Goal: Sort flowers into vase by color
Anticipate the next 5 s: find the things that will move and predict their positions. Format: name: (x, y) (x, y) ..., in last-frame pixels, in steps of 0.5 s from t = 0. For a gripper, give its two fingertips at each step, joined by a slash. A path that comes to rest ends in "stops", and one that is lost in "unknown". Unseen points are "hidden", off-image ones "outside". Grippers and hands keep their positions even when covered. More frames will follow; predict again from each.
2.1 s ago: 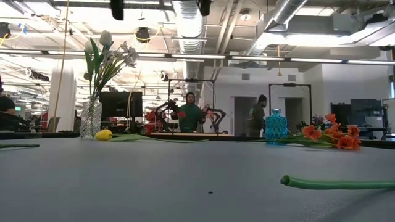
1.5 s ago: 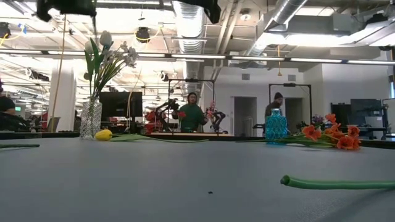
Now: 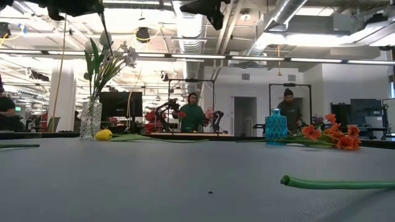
white flower bunch: (100, 12) (106, 20) (94, 25) (75, 26) (67, 33) (70, 41) (72, 50) (79, 61) (88, 70) (100, 74) (100, 75)
robot's left gripper: (106, 11)/(106, 11) (113, 24)/(113, 24) (105, 31)/(105, 31) (82, 35)/(82, 35) (80, 50)/(80, 50) (79, 54)/(79, 54) (78, 60)/(78, 60) (82, 75)/(82, 75) (87, 88)/(87, 88) (83, 87)/(89, 85) (81, 85)/(88, 84)
robot's right gripper: outside/(182, 10) outside/(182, 10) outside/(183, 11) outside/(183, 12) outside/(183, 12) outside/(183, 12) outside/(183, 13) outside/(184, 16) outside/(184, 16) outside/(184, 16) (189, 9)/(192, 27)

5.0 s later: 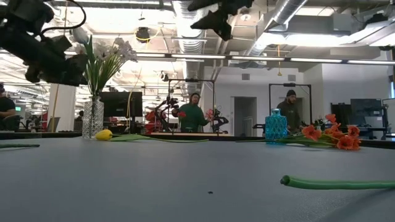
orange flower bunch: (12, 146) (12, 146) (12, 146) (12, 146) (12, 146) (12, 146) (20, 145) (36, 104) (54, 60) (67, 39) (79, 24)
robot's left gripper: (81, 85)/(88, 84) (93, 86)/(99, 79) (107, 60)/(108, 50) (102, 70)/(101, 59) (26, 92)/(31, 84) outside outside (59, 123)/(60, 123) (144, 57)/(144, 57) (166, 47)/(166, 47) (166, 46)/(166, 46)
robot's right gripper: (189, 9)/(192, 27) (212, 38)/(215, 52) (229, 60)/(231, 69) (248, 85)/(250, 93) (248, 75)/(247, 86) (239, 70)/(238, 81) (237, 69)/(235, 80) (233, 67)/(233, 78) (200, 32)/(191, 37) (194, 52)/(187, 51) (200, 59)/(197, 58)

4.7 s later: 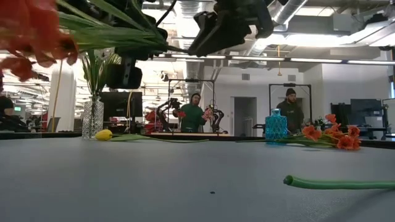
orange flower bunch: (71, 32) (84, 18) hidden hidden hidden hidden (144, 15) (152, 12) (158, 9) (160, 9) (162, 10)
robot's left gripper: (166, 46)/(166, 46) (170, 46)/(170, 44) (185, 48)/(187, 29) (182, 39)/(184, 24) outside outside outside outside outside outside outside
robot's right gripper: (198, 55)/(191, 55) (202, 61)/(202, 61) (235, 45)/(234, 45) outside outside outside outside outside/(182, 5) outside outside/(162, 9) outside/(163, 15)

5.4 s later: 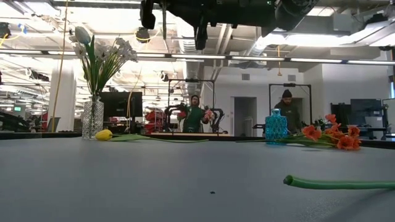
orange flower bunch: (164, 10) (168, 11) (199, 9) (228, 20) (248, 39) (263, 55) (262, 63) (265, 75) (265, 84) (265, 87) (265, 88)
robot's left gripper: outside outside outside outside (158, 1)/outside (160, 3)/outside (160, 3)/outside (160, 3)/outside (161, 2)/outside (167, 11)/outside (169, 23)/(172, 4)
robot's right gripper: outside/(162, 3) (164, 1)/(164, 1) (189, 11)/(189, 11) (246, 42)/(246, 42) (266, 72)/(266, 73) (265, 76)/(265, 76) (267, 83)/(267, 84) (269, 92)/(272, 94) (270, 87)/(276, 94) (285, 81)/(289, 91) (292, 50)/(283, 68)

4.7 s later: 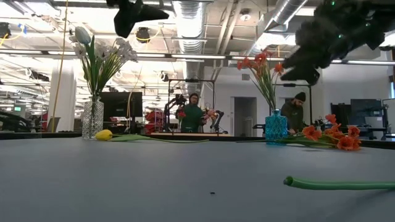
yellow tulip with green stem: (351, 184) (351, 184) (351, 184) (351, 184) (348, 178) (323, 140) (258, 84) (227, 61) (231, 56) (230, 53) (224, 51)
robot's left gripper: (169, 14)/outside (170, 24)/(173, 7) (171, 24)/(173, 8) (172, 26)/(171, 9) (171, 28)/(173, 9) (171, 30)/(174, 11) (185, 50)/(192, 24) (215, 56)/(221, 27) (225, 18)/outside (217, 58)/(222, 28) (217, 51)/(221, 30)
robot's right gripper: (282, 68)/(281, 81) (306, 49)/(296, 72) (330, 33)/(354, 68) outside/(381, 95) outside outside (296, 97)/(295, 96) (235, 65)/(235, 64) (251, 75)/(251, 75) (245, 69)/(245, 69) (236, 67)/(235, 66)

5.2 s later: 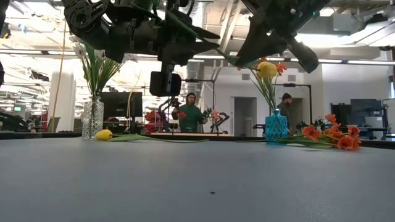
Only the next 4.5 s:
yellow tulip with green stem: (221, 51) (218, 49) (216, 33) (210, 5) (209, 4) (209, 4) (209, 4) (223, 3) (238, 2) (274, 7)
robot's left gripper: (219, 44)/(220, 38) (220, 42)/(220, 42) (224, 47)/(224, 47) outside outside outside outside outside outside (226, 37)/(223, 9)
robot's right gripper: (237, 65)/(236, 64) (236, 56)/(232, 50) (270, 41)/(260, 41) (265, 15)/(259, 34) outside/(237, 5) outside outside/(208, 0) outside outside (262, 29)/(262, 30)

